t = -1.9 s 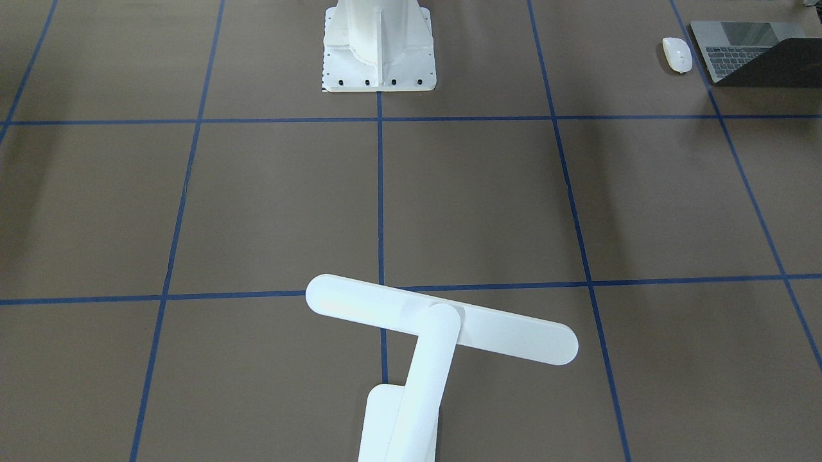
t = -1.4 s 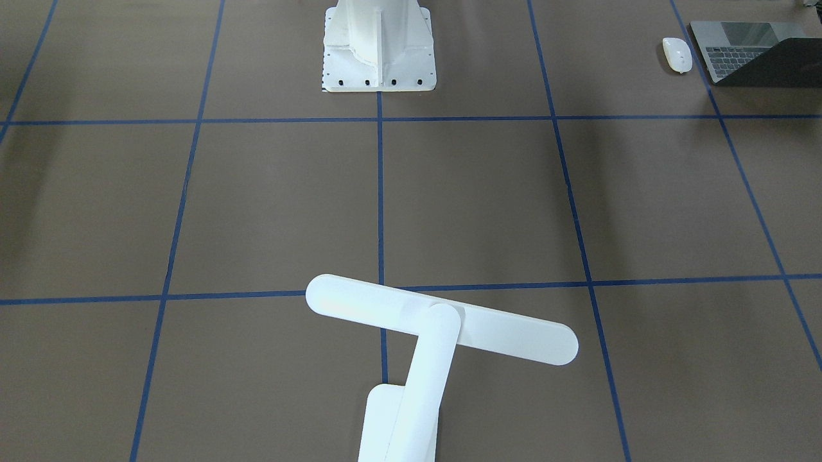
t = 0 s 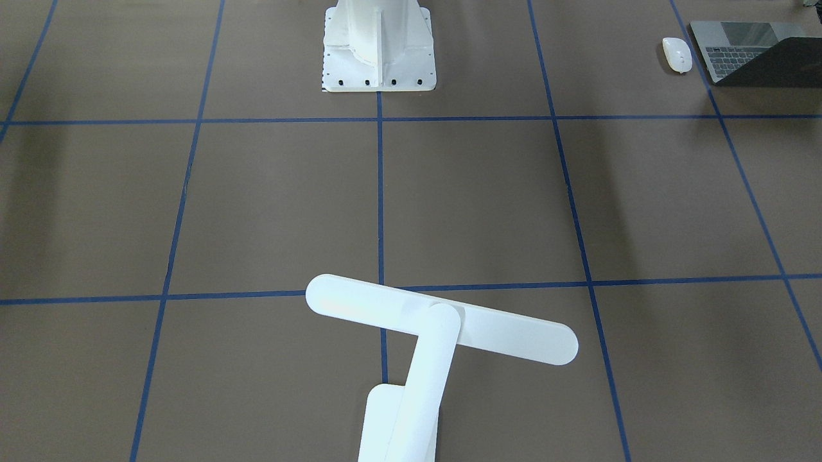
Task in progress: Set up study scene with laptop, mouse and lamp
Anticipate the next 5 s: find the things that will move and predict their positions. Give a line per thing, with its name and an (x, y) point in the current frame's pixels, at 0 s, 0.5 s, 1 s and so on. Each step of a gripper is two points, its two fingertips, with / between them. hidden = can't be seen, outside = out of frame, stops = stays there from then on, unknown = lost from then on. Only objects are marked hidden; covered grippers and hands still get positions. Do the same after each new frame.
grey laptop: (763, 55) (763, 55) (763, 55) (763, 55) (764, 56) (769, 61) (784, 76) (786, 99) (744, 147) (686, 179) (599, 179)
robot's left gripper: outside outside outside outside outside outside outside outside outside (764, 161)/(765, 165) (621, 159)/(621, 162)

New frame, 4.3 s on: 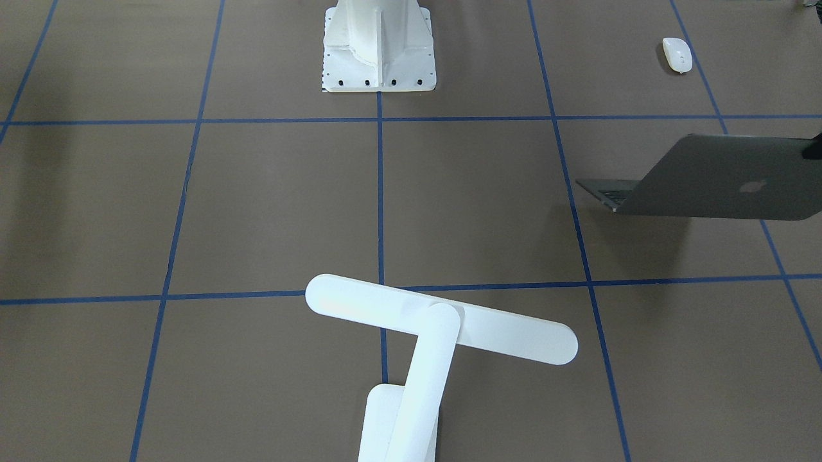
grey laptop: (717, 178) (629, 179) (541, 179) (496, 191) (483, 212) (471, 233) (471, 243) stops
robot's left gripper: (808, 152)/(809, 156) (670, 163)/(670, 167) (552, 159)/(552, 162) (513, 173)/(513, 176) (507, 221)/(507, 224) (506, 260)/(506, 263) (509, 279)/(509, 282) (503, 269)/(505, 296) (541, 238)/(543, 294) (628, 198)/(620, 245) (680, 169)/(650, 199)

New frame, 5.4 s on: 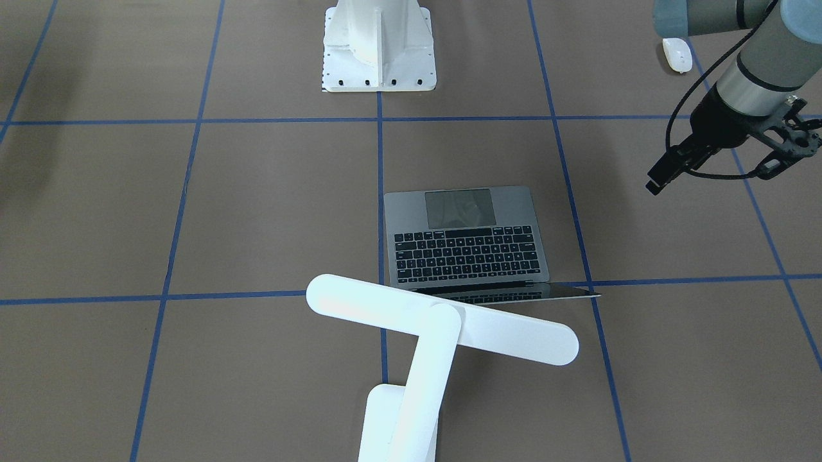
robot's left gripper: (689, 168)/(652, 191) (687, 171)/(649, 191) (672, 172)/(632, 190) (666, 172)/(625, 190) (662, 172)/(621, 189) stops

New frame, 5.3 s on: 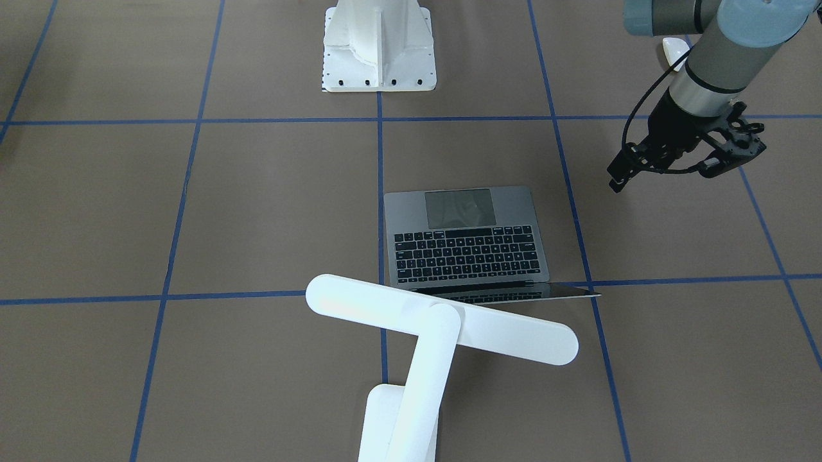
black mouse pad: hidden hidden hidden hidden (1, 73) (4, 87) (24, 107) (54, 126) (135, 158) (217, 188) (258, 206)
robot's left gripper: (656, 172)/(615, 189) (656, 172)/(615, 189) (656, 172)/(615, 189) (656, 172)/(615, 189) (657, 172)/(615, 189) (658, 173)/(616, 190) (665, 174)/(624, 191) (703, 172)/(657, 185) (757, 147)/(708, 157) (755, 127)/(711, 133) (752, 126)/(709, 132)
robot's right gripper: outside outside outside outside outside outside (4, 94)/(4, 94) (35, 116)/(35, 116) (133, 141)/(132, 141) (219, 191)/(218, 191) (287, 220)/(287, 220)

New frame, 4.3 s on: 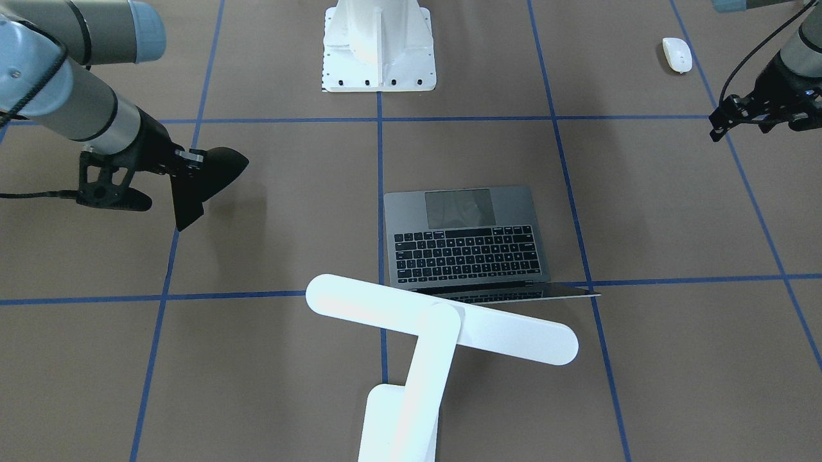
black mouse pad: (203, 182) (244, 200) (285, 218) (314, 232) (316, 234) (319, 236) stops
robot's left gripper: (761, 130)/(715, 138) (752, 125)/(708, 131) (753, 128)/(710, 134) (753, 132)/(711, 139) (754, 137)/(712, 145) (754, 139)/(712, 146) (754, 140)/(712, 147) (754, 140)/(712, 148) (755, 135)/(714, 142) (762, 101)/(726, 108) (750, 75)/(716, 83)
robot's right gripper: (197, 178)/(197, 178) (265, 209)/(265, 209) (311, 240)/(311, 240) (330, 257)/(330, 257) (339, 258)/(339, 258) (347, 257)/(337, 257) (368, 263)/(327, 269) (388, 282)/(338, 291) (349, 275)/(299, 283) (265, 217)/(213, 217) (183, 160)/(126, 161)

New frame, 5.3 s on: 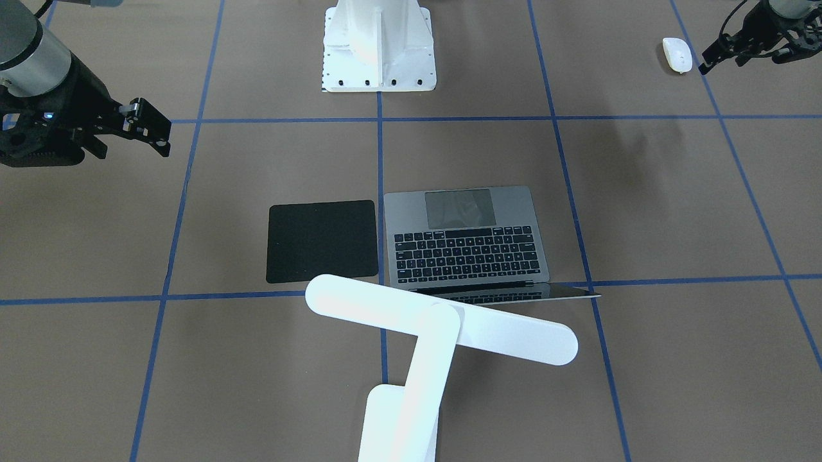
robot's left gripper: (737, 64)/(703, 71) (746, 50)/(712, 55) (734, 44)/(699, 46) (719, 44)/(683, 45) (698, 54)/(663, 53) (701, 54)/(666, 53) (701, 54)/(667, 52) (696, 53)/(661, 51) (690, 53)/(657, 52) (684, 53)/(658, 53) (683, 53)/(660, 53)

